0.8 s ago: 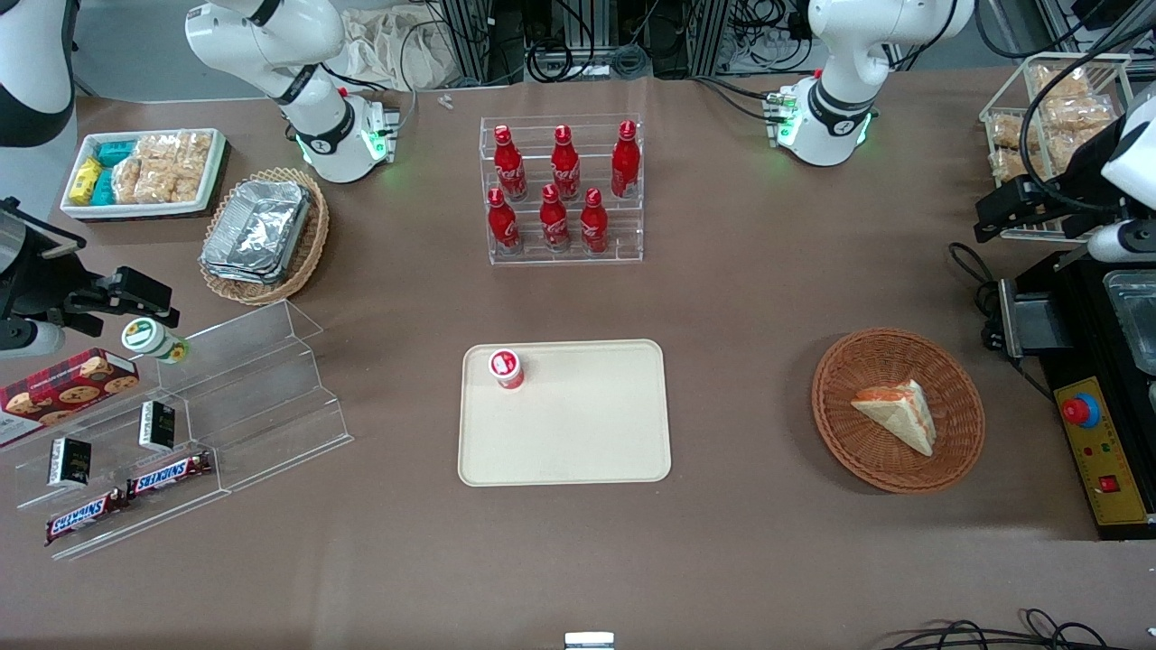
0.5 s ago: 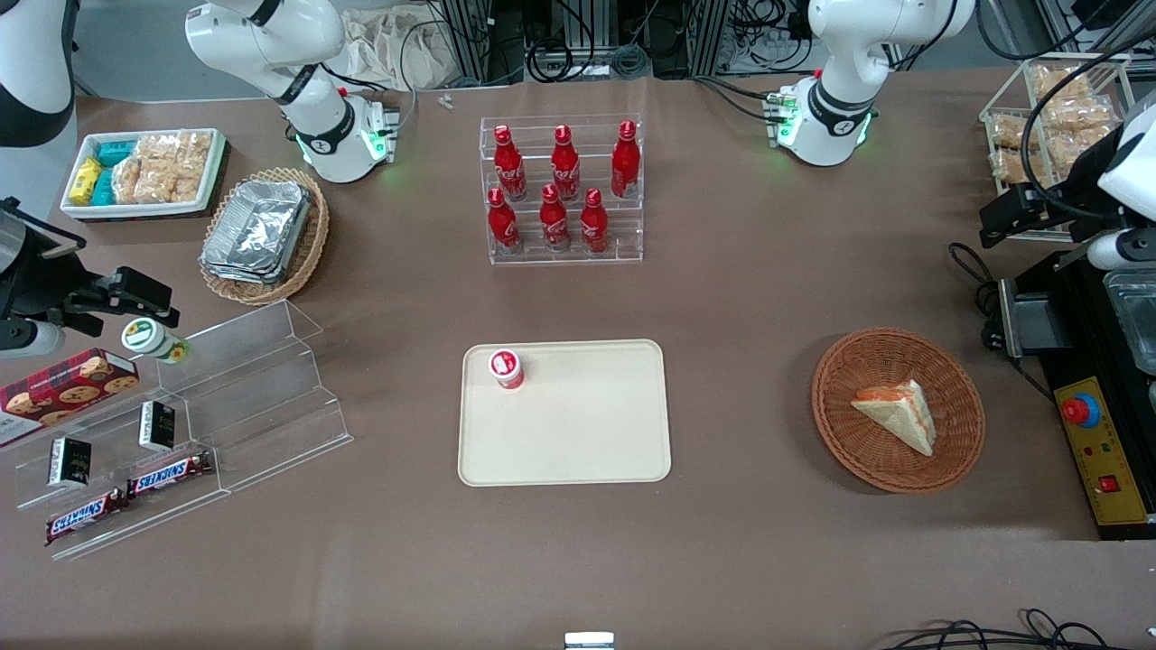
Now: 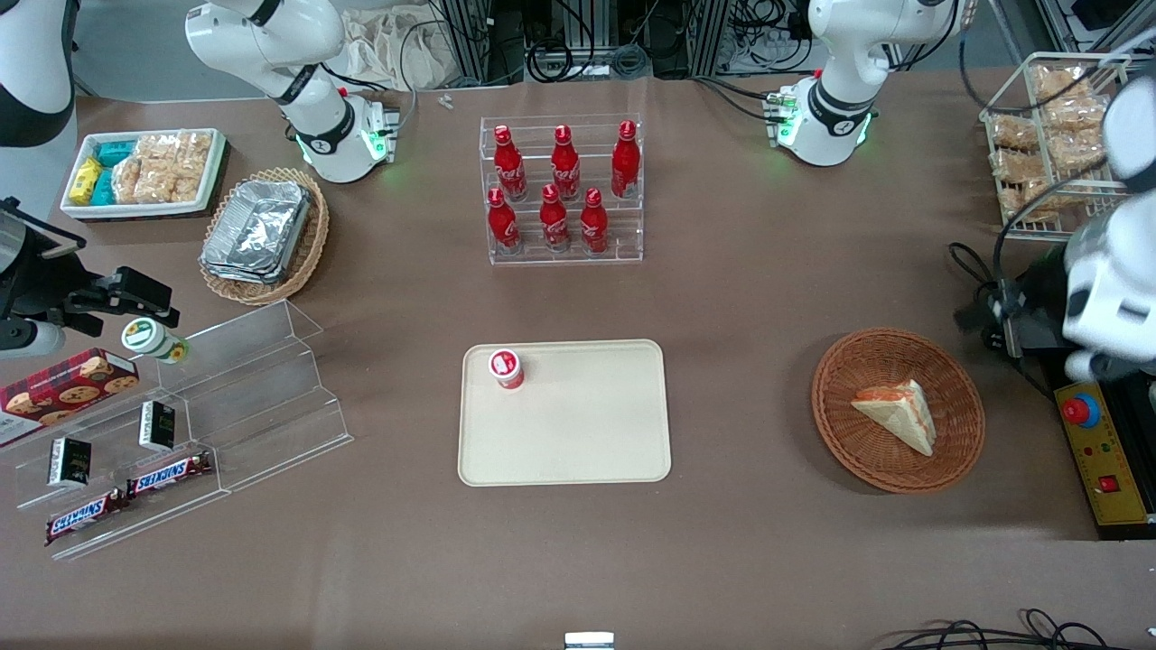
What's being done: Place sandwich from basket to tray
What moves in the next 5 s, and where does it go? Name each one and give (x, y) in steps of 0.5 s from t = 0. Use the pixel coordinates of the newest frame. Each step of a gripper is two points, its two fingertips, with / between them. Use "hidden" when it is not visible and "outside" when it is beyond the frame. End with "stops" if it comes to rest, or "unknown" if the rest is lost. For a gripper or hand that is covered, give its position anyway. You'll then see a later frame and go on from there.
triangular sandwich: (899, 413) (899, 413) (899, 413) (888, 410) (809, 383) (716, 373) (663, 396) (647, 412) stops
gripper: (961, 330)/(1023, 304) (914, 403)/(950, 364) (889, 418)/(916, 380) (897, 419)/(908, 402) (891, 363)/(901, 356) (698, 347)/(709, 345) (646, 375)/(656, 374) (641, 394)/(656, 394) (631, 403)/(681, 403) (720, 382)/(782, 378) (871, 302)/(943, 302)

